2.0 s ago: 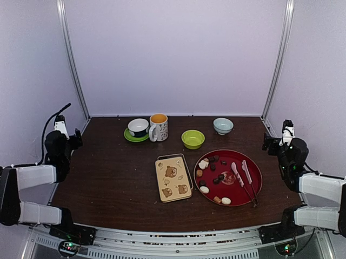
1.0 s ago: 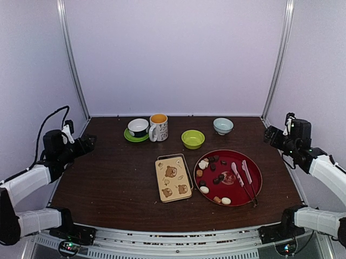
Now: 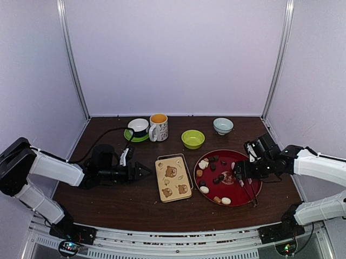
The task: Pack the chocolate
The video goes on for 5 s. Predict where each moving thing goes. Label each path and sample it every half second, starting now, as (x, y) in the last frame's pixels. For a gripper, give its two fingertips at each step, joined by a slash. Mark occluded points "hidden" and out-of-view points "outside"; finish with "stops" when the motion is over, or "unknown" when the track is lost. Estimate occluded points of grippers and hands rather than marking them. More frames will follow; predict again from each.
tan tin lid with bear pictures: (174, 179) (174, 179) (174, 179) (173, 179) (173, 179) (171, 180) (170, 180) (171, 180) (170, 178) (167, 173) (151, 157)
robot's left gripper: (144, 176)/(152, 172) (153, 176)/(159, 173) (155, 175)/(160, 173) (156, 176)/(160, 173) (157, 177)/(160, 175) (156, 177)/(161, 175) (154, 181)/(160, 178) (156, 178)/(160, 176) (158, 172)/(159, 171) (159, 165)/(159, 164) (152, 147)/(152, 147)
robot's right gripper: (232, 173)/(251, 172) (207, 175)/(221, 174) (189, 177)/(198, 177) (183, 178)/(189, 178) (183, 179)/(187, 179) (182, 180)/(186, 180) (181, 180)/(186, 179) (181, 180)/(185, 180) (181, 179)/(185, 179) (183, 170)/(188, 170) (189, 162)/(194, 162)

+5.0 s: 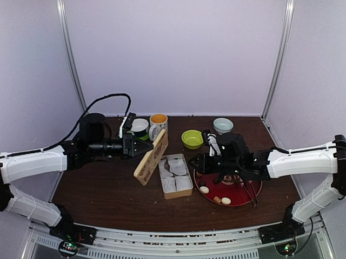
tan tin lid with bear pictures: (151, 157) (118, 159) (113, 168) (119, 169) (122, 171) stops
pink-tipped metal tongs: (245, 181) (245, 181) (245, 181) (245, 181) (245, 181) (245, 181) (244, 179) (244, 173) (238, 178) (237, 183) (236, 184)
robot's left gripper: (152, 147)/(152, 147) (127, 152)/(127, 152) (125, 165)/(125, 165) (133, 167)/(133, 167) (135, 167)/(137, 167) (137, 156)/(139, 156) (133, 140)/(136, 141) (128, 133)/(133, 135) (114, 137)/(125, 139) (114, 136)/(131, 142) (119, 135)/(135, 142)
robot's right gripper: (189, 162)/(194, 162) (194, 162)/(199, 161) (209, 160)/(217, 159) (233, 178)/(250, 175) (239, 185)/(254, 183) (241, 190)/(253, 188) (243, 190)/(250, 189) (244, 181)/(248, 181) (236, 186)/(242, 185) (238, 192)/(244, 190) (236, 191)/(243, 189)

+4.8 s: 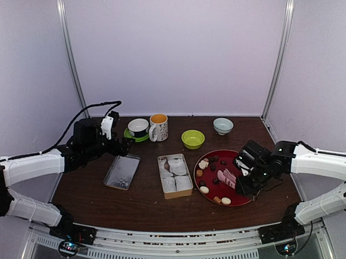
pink-tipped metal tongs: (236, 185) (236, 183) (235, 181) (231, 176) (215, 169) (201, 168) (194, 170) (192, 170) (186, 173) (184, 176) (182, 179)
robot's left gripper: (117, 134)/(134, 140) (119, 135)/(136, 142) (120, 135)/(136, 142) (120, 135)/(136, 142) (120, 135)/(136, 142) (120, 135)/(136, 142) (121, 135)/(136, 142) (121, 136)/(137, 143) (129, 140)/(143, 148) (134, 144)/(147, 150) (135, 144)/(147, 151)
robot's right gripper: (237, 192)/(243, 189) (236, 191)/(243, 189) (235, 192)/(240, 189) (236, 185)/(240, 182) (218, 175)/(223, 173) (199, 178)/(204, 176) (194, 176)/(198, 174) (193, 176)/(200, 172) (184, 179)/(191, 174) (187, 183)/(194, 177) (183, 182)/(192, 174)

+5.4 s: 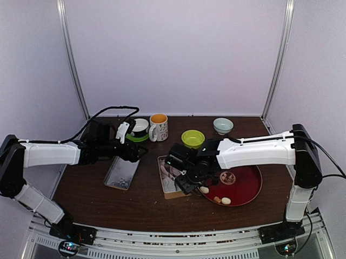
pink-tipped metal tongs: (181, 180) (181, 179) (183, 178) (183, 177) (186, 173) (188, 171) (192, 169) (191, 172) (185, 175) (182, 175) (187, 172)
robot's left gripper: (135, 144)/(147, 151) (135, 144)/(147, 151) (135, 144)/(147, 151) (135, 144)/(147, 151) (135, 144)/(147, 151) (135, 144)/(147, 151) (135, 144)/(147, 151) (135, 144)/(148, 151) (143, 147)/(155, 153) (144, 150)/(155, 156) (143, 150)/(155, 156)
robot's right gripper: (182, 188)/(194, 179) (181, 189)/(191, 183) (182, 187)/(190, 182) (182, 186)/(189, 182) (188, 179)/(193, 176) (189, 179)/(195, 176) (195, 172)/(201, 169) (192, 177)/(197, 175) (184, 183)/(187, 181) (184, 180)/(187, 179) (191, 179)/(193, 178)

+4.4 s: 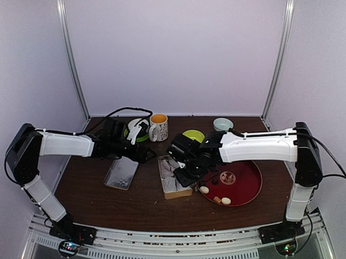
pink-tipped metal tongs: (181, 175) (186, 172) (193, 169) (216, 159) (230, 173) (225, 174) (224, 175) (224, 173) (213, 168) (189, 172) (181, 174)
robot's right gripper: (183, 181)/(185, 179) (190, 179)/(192, 177) (194, 173)/(197, 172) (222, 167)/(225, 165) (230, 178)/(236, 177) (226, 180)/(233, 178) (224, 182)/(231, 180) (226, 179)/(231, 178) (216, 174)/(220, 173) (186, 179)/(190, 178) (183, 180)/(187, 179)

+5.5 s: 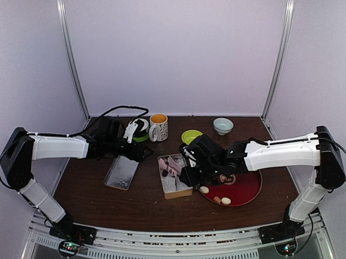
pink-tipped metal tongs: (182, 174) (190, 176) (201, 182) (201, 180) (197, 173) (196, 170) (201, 178) (197, 172) (195, 161) (217, 168) (217, 170)
dark round chocolate: hidden (184, 174) (184, 174) hidden hidden (184, 169) (184, 169) (180, 164) stops
robot's right gripper: (180, 179)/(187, 176) (191, 180)/(196, 178) (206, 188)/(208, 187) (201, 182)/(204, 180) (195, 173)/(198, 171) (197, 173)/(199, 172) (204, 181)/(206, 179) (198, 175)/(201, 173) (197, 164)/(200, 162) (218, 172)/(223, 169) (217, 174)/(223, 171)

